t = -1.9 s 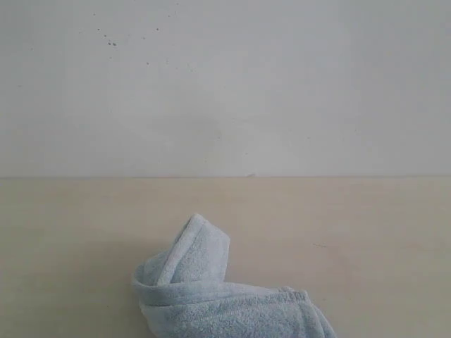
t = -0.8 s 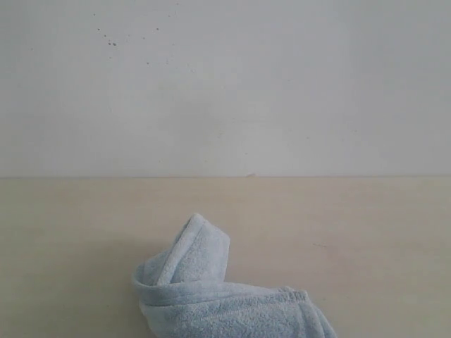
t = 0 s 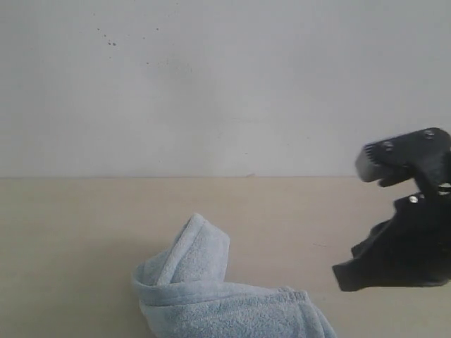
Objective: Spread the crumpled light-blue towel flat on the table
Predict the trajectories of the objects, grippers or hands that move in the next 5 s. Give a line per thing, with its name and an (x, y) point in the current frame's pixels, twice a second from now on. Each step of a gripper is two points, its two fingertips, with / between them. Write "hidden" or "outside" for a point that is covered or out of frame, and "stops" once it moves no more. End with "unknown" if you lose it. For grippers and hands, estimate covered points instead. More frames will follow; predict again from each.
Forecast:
light-blue towel: (218, 296) (218, 296) (218, 296) (219, 296) (221, 295) (223, 293) (220, 285) stops
robot's left gripper: outside (70, 238)/(103, 233) (87, 233)/(119, 228) (88, 228)/(120, 223) (89, 227)/(120, 221) (107, 226)/(134, 218) (175, 214)/(204, 212) (222, 240)/(253, 246) (209, 229)/(240, 245) (207, 206)/(234, 237) (232, 227)/(251, 251)
robot's right gripper: (360, 255)/(360, 254) (301, 284)/(328, 268) (290, 292)/(313, 285) (285, 305)/(306, 300) (291, 310)/(291, 310) (284, 255)/(284, 255) (249, 227)/(250, 227) (244, 218)/(244, 218) stops

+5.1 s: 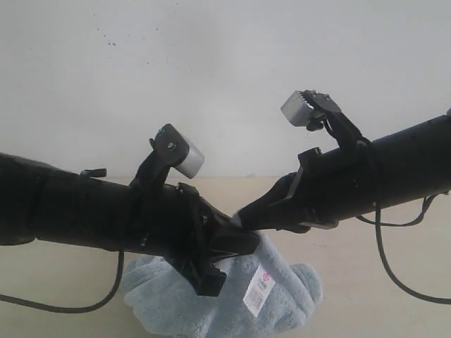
light-blue towel: (221, 282) (206, 213) (130, 204) (130, 206) (118, 234) (104, 242) (91, 250) (83, 259) (81, 285) (99, 299) (102, 303)
robot's left gripper: (254, 238)/(259, 244) (197, 144)/(200, 146) (119, 83)/(121, 84) outside (97, 63)/(100, 64) (30, 62)/(32, 64) (35, 73)/(38, 75) (14, 65)/(17, 67) outside outside outside
robot's right gripper: (242, 219)/(243, 219) (247, 180)/(270, 172) (294, 163)/(317, 155) (295, 171)/(317, 163) (276, 196)/(296, 186) (251, 268)/(269, 258) (194, 332)/(212, 310) (212, 287)/(234, 266) (223, 264)/(246, 254) (205, 248)/(226, 244) (216, 266)/(238, 261)

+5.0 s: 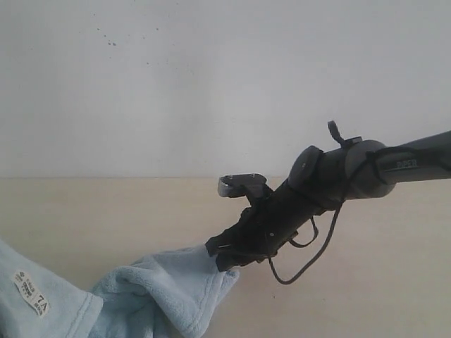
light-blue towel: (102, 303) (102, 304) (102, 304) (104, 301) (159, 271) (214, 269) (247, 272) (264, 280) (273, 283) (282, 281) (282, 281)
robot's left gripper: outside outside outside outside outside outside outside (4, 227)/(7, 230) outside/(2, 258) outside outside/(22, 300)
robot's right gripper: (216, 266)/(238, 261) (200, 257)/(222, 255) (198, 269)/(219, 268) (221, 248)/(222, 248) (372, 156)/(372, 156) (441, 132)/(441, 132) outside outside outside outside (446, 144)/(447, 144)

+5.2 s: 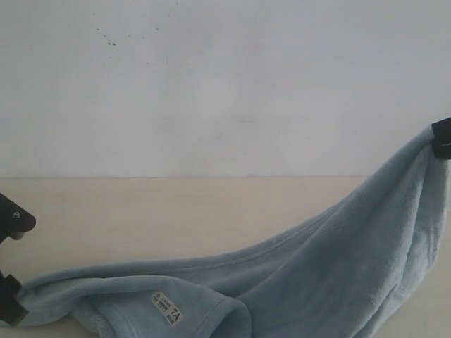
light-blue towel: (282, 280) (282, 280) (282, 280) (281, 280) (273, 269) (257, 245) (237, 244) (225, 218) (224, 222) (227, 269) (228, 298)
robot's left gripper: outside/(10, 304) outside/(26, 300) outside/(29, 304) (17, 304)/(34, 305) outside outside outside outside outside outside outside
robot's right gripper: (437, 147)/(438, 147) (434, 149)/(435, 149) (434, 149)/(435, 149) (434, 149)/(435, 149) (439, 148)/(440, 148) outside outside outside outside outside outside

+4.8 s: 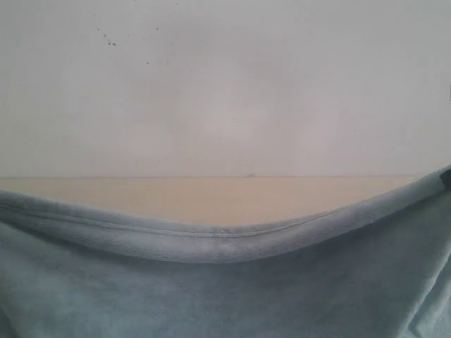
light-blue towel: (229, 303) (225, 290) (218, 283) (218, 283) (218, 283) (218, 283) (217, 283) (216, 283) (210, 285) stops
robot's left gripper: outside (19, 198)/(22, 200) (22, 167)/(47, 181) outside outside outside outside/(0, 330) outside outside outside outside
robot's right gripper: outside (429, 191)/(430, 191) (386, 175)/(414, 170) (419, 151)/(421, 150) (411, 210)/(412, 210) (407, 210)/(408, 210) (401, 209)/(402, 209) (399, 206)/(400, 206) (396, 213)/(397, 213) (434, 290)/(435, 290) (433, 317)/(434, 317)

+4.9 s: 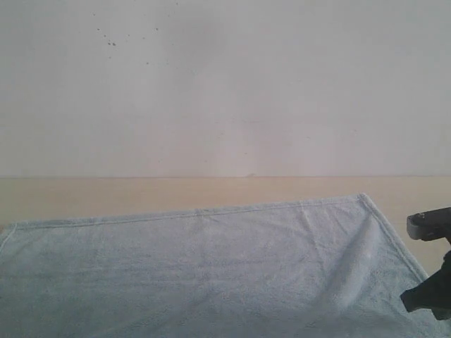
light-blue towel: (210, 285) (210, 285) (213, 285) (222, 290) (222, 290) (222, 290) (222, 290) (222, 290) (218, 292) stops
robot's left gripper: outside outside outside outside outside outside outside outside outside outside (24, 228)/(26, 229)
robot's right gripper: (435, 311)/(436, 311) (435, 325)/(436, 325) outside outside outside outside outside outside outside (445, 237)/(446, 237) (402, 210)/(402, 210)

